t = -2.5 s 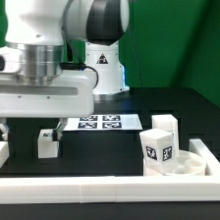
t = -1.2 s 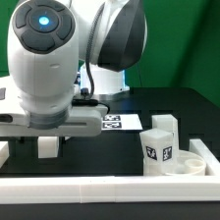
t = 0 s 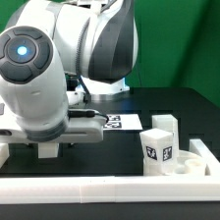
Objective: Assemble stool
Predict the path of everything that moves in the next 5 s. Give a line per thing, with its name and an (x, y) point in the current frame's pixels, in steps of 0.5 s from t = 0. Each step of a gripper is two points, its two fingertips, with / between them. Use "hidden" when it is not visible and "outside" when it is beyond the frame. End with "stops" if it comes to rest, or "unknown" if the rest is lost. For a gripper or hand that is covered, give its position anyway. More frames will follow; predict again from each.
white tagged stool leg: (48, 143) (51, 141) (58, 134) (76, 121) (88, 114) (103, 101) (115, 97) (144, 91) (174, 86) (185, 97) (194, 112)
gripper: (34, 143)/(67, 143) (39, 147)/(59, 147) (42, 145)/(60, 145) (77, 116)/(96, 118) (77, 118)/(96, 120) (92, 99)/(113, 100) (104, 91)/(126, 92) (132, 81)/(155, 80) (163, 76)/(187, 75) (180, 85)/(204, 85) (184, 98)/(208, 97)

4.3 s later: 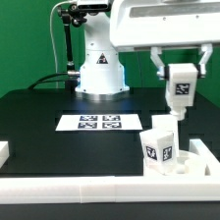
white tagged stool leg: (180, 89) (193, 109) (195, 116) (197, 123) (199, 130) (201, 135) (202, 140) (202, 141) (201, 142) (199, 142) (199, 143)
gripper: (166, 77)/(190, 76) (183, 98)/(207, 97) (186, 100)/(210, 99) (187, 119)/(210, 118) (192, 120)/(215, 119) (193, 127)/(215, 127) (193, 129)/(215, 128) (195, 131)/(217, 131) (191, 132)/(213, 131) stops

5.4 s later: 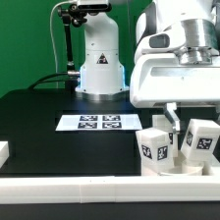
white tagged stool leg: (200, 143) (201, 143) (201, 143) (201, 143) (201, 143) (199, 143) (197, 144) (194, 144) (191, 145) (188, 146) (188, 146)
white tagged stool leg: (155, 151) (155, 151) (155, 151) (155, 151) (155, 151) (154, 151) (153, 151) (152, 150) (152, 148) (151, 146) (151, 146)
white tagged stool leg: (165, 137) (165, 137) (165, 137) (165, 137) (165, 137) (165, 137) (165, 137) (169, 137) (176, 137) (184, 138) (183, 138)
gripper: (189, 132)/(212, 132) (181, 124)/outside (183, 117)/outside (181, 119)/outside (177, 119)/(218, 118) (178, 123)/(217, 124) (187, 124)/(208, 124) (183, 124)/(203, 125) (179, 127)/(203, 127) (179, 126)/(202, 127) (184, 126)/(203, 127)

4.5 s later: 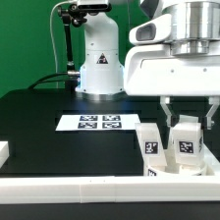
gripper: (179, 126)/(202, 127) (184, 126)/(203, 127) (184, 126)/(198, 128) (192, 125)/(197, 128) (197, 125)/(196, 128) (198, 125)/(195, 129) (195, 115)/(202, 118) (187, 116)/(210, 118) (175, 115)/(215, 116) (171, 116)/(216, 115) (173, 116)/(215, 116)

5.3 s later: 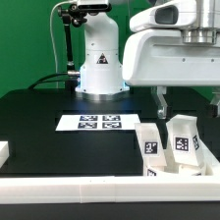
white tagged stool leg: (185, 145) (185, 145) (185, 145) (185, 145) (181, 144) (181, 144) (184, 144) (184, 145) (185, 145) (188, 146) (190, 147)
white tagged stool leg: (151, 146) (151, 146) (151, 146) (151, 146) (146, 145) (145, 145) (145, 145) (146, 145) (146, 145) (147, 145) (148, 145)
gripper: (170, 117)/(208, 116) (173, 118)/(206, 115) (169, 125)/(203, 122) (169, 128)/(203, 125) (177, 127)/(195, 125) (177, 127)/(196, 126) (175, 126)/(197, 127) (173, 127)/(196, 129) (176, 126)/(196, 130) (175, 128)/(188, 131) (182, 129)/(188, 133)

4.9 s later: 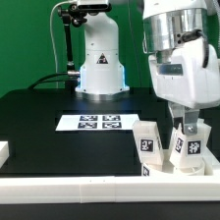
white tagged stool leg: (190, 147) (191, 148) (193, 148) (194, 148) stops
gripper: (182, 129)/(189, 133) (185, 128)/(186, 133) (190, 129)/(184, 134) (195, 129)/(186, 134) (198, 125)/(187, 132) (195, 125)/(190, 133) (186, 122)/(207, 128) (178, 124)/(211, 127) (179, 124)/outside (176, 125)/outside (179, 129)/(218, 125)

